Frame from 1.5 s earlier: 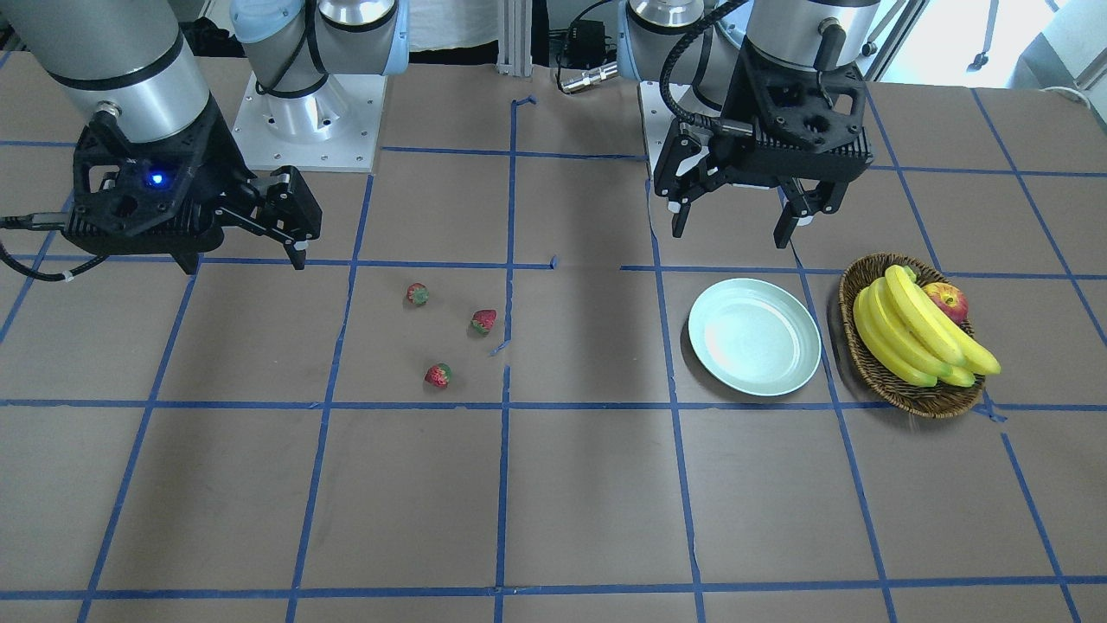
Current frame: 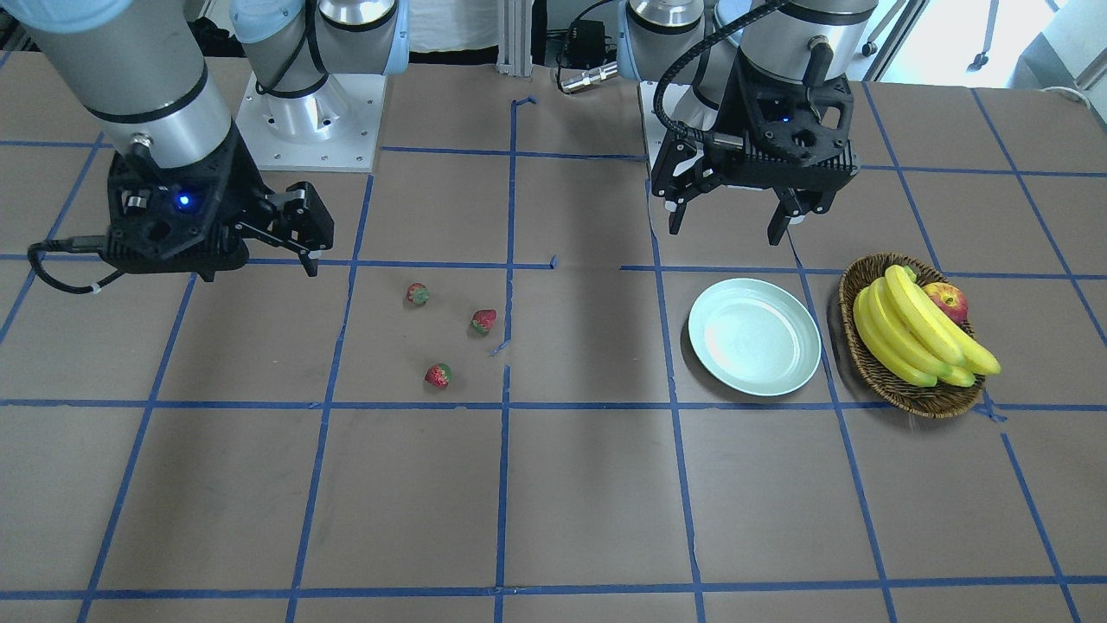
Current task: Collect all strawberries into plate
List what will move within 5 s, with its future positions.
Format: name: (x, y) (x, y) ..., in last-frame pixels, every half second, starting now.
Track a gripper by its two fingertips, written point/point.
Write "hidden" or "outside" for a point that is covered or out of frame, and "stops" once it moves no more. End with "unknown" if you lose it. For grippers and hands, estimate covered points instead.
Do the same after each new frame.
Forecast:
red strawberry: (417, 294) hidden hidden hidden hidden hidden (552, 331) (568, 343) (578, 350) stops
robot's right gripper: (311, 272)/(217, 277) (407, 309)/(335, 320) (432, 287)/(375, 296) (443, 288)/(391, 295) (431, 299)/(408, 302) (450, 318)/(429, 320) (552, 330)/(531, 331) (589, 328)/(550, 328) (545, 339)/(485, 339) (482, 361)/(420, 362) (472, 368)/(415, 368)

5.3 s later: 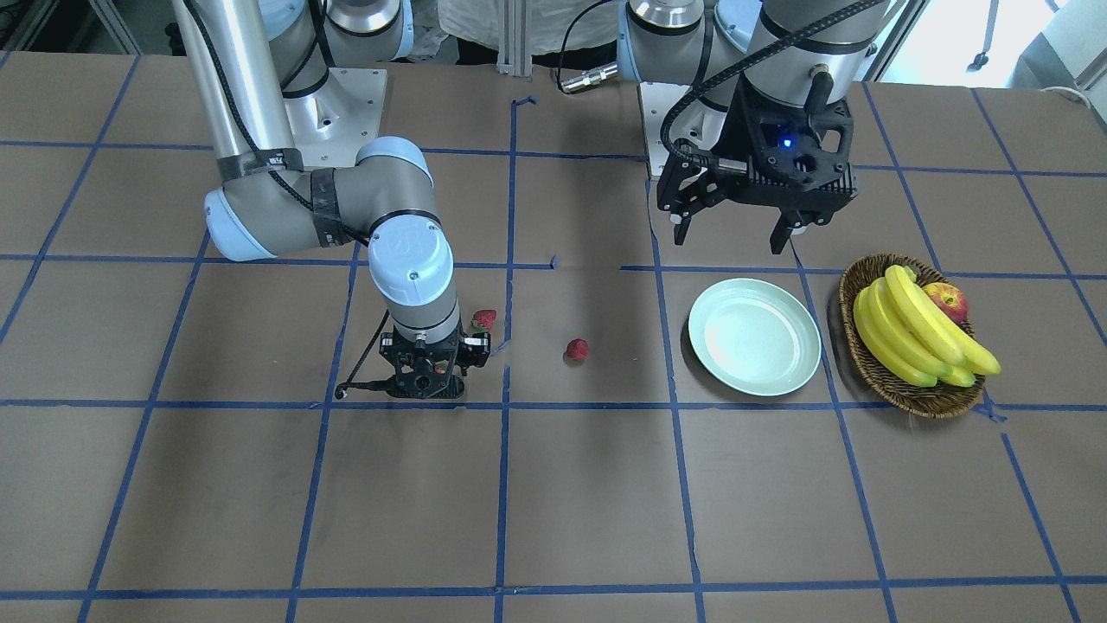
red strawberry: (483, 320) (483, 320) (483, 320) (483, 320) (483, 320) (483, 320) hidden hidden hidden hidden (564, 311)
robot's right gripper: (467, 369)/(419, 369) (456, 372)/(433, 372) (519, 372)/(496, 373) (561, 367)/(538, 367) (556, 324)/(499, 326) (517, 296)/(460, 297) (514, 306)/(460, 307) (508, 315)/(466, 315) (494, 322)/(473, 322) (552, 314)/(530, 313) (577, 306)/(552, 306)

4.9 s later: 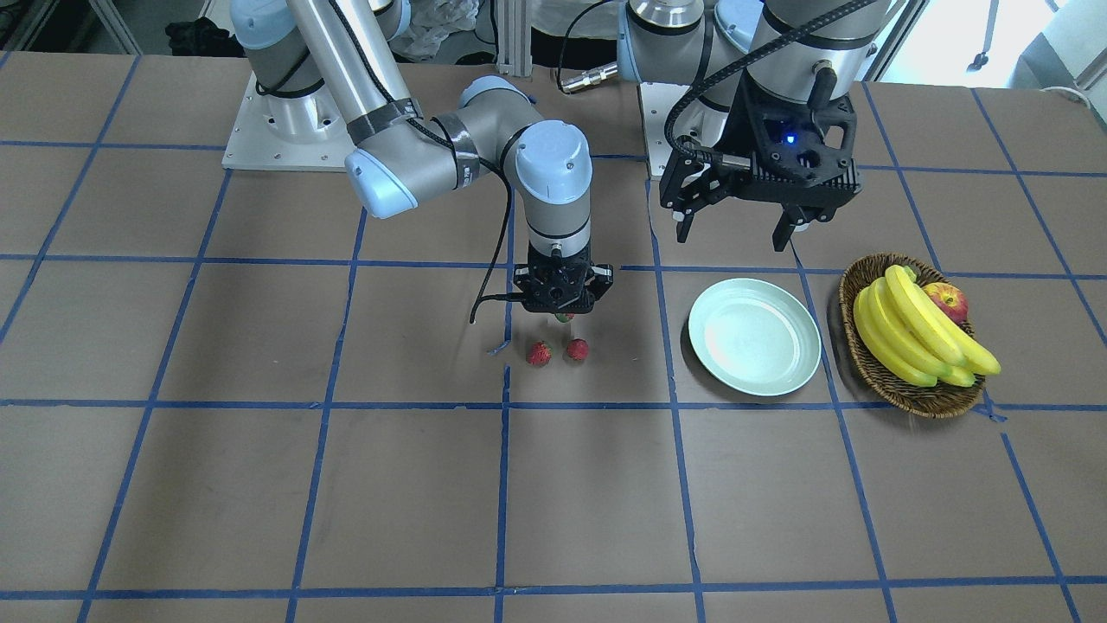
robot's left gripper: (773, 245)/(685, 238) (773, 245)/(686, 238) (774, 247)/(686, 240) (773, 248)/(686, 241) (772, 248)/(685, 241) (770, 248)/(683, 241) (711, 272)/(634, 268) (631, 312)/(568, 312) (614, 340)/(559, 342) (605, 347)/(556, 348) (591, 348)/(571, 348)
robot's right gripper: (575, 307)/(553, 307) (581, 296)/(530, 297) (518, 317)/(456, 319) (388, 344)/(314, 351) (323, 259)/(228, 268) (308, 196)/(207, 205) (306, 200)/(206, 209) (307, 204)/(208, 212) (310, 209)/(213, 217) stops

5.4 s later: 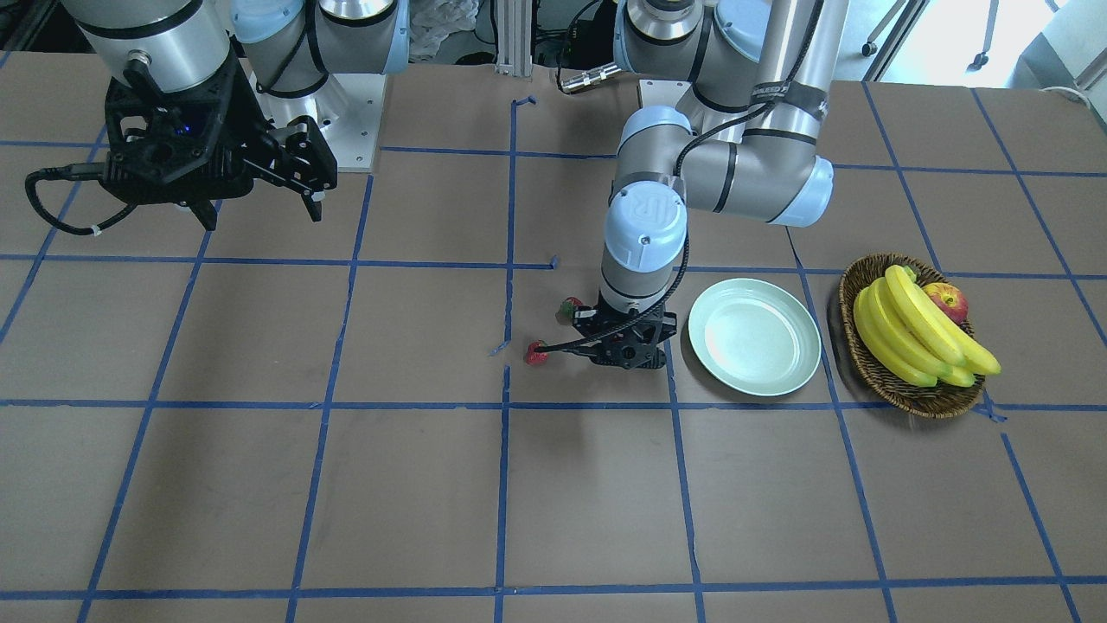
robot's left gripper: (633, 346)/(612, 345) (730, 324)/(709, 321) (747, 311)/(713, 306) (696, 325)/(636, 321) (607, 314)/(552, 314) (592, 304)/(547, 304) (589, 308)/(560, 308) (613, 323)/(592, 322) (709, 325)/(688, 322) (731, 322)/(693, 319) (657, 349)/(597, 350)

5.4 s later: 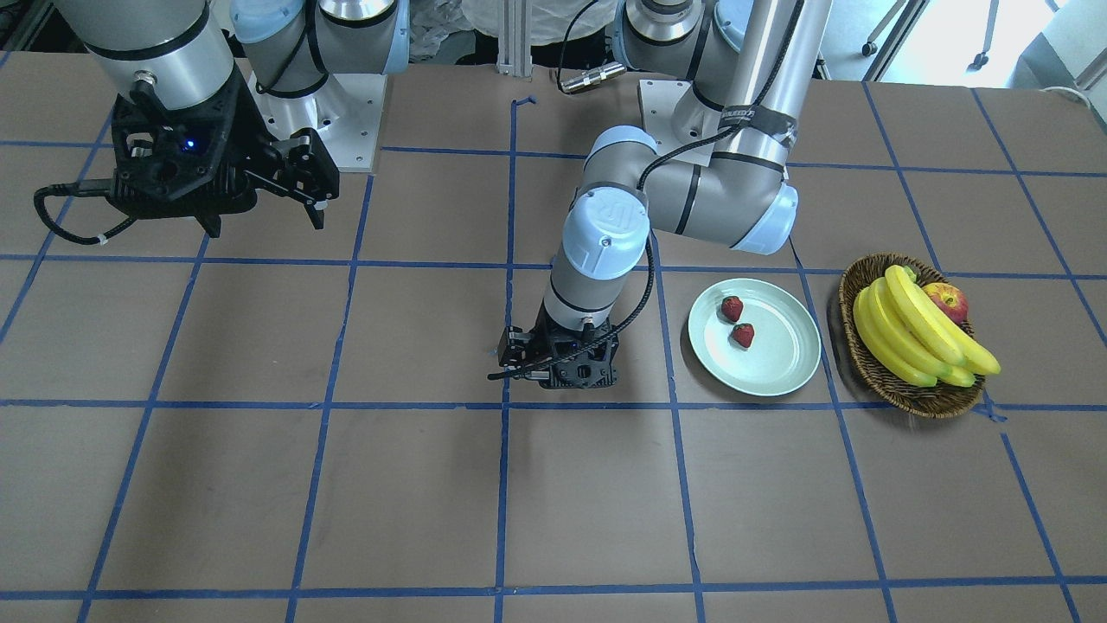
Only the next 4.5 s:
red strawberry: hidden hidden (541, 355) hidden hidden hidden hidden hidden (711, 311) (711, 311)
robot's left gripper: (581, 369)/(522, 372) (562, 365)/(511, 367) (548, 358)/(530, 359) (606, 356)/(589, 356) (709, 346)/(692, 344) (721, 334)/(704, 332) (754, 351)/(693, 345) (764, 337)/(683, 333) (760, 273)/(673, 266) (759, 257)/(673, 250)
robot's right gripper: (316, 225)/(221, 232) (315, 227)/(221, 235) (315, 229)/(221, 237) (315, 229)/(221, 237) (317, 230)/(223, 237) (316, 229)/(223, 237) (315, 229)/(222, 237) (315, 229)/(221, 237) (314, 232)/(220, 240) (306, 256)/(208, 261)

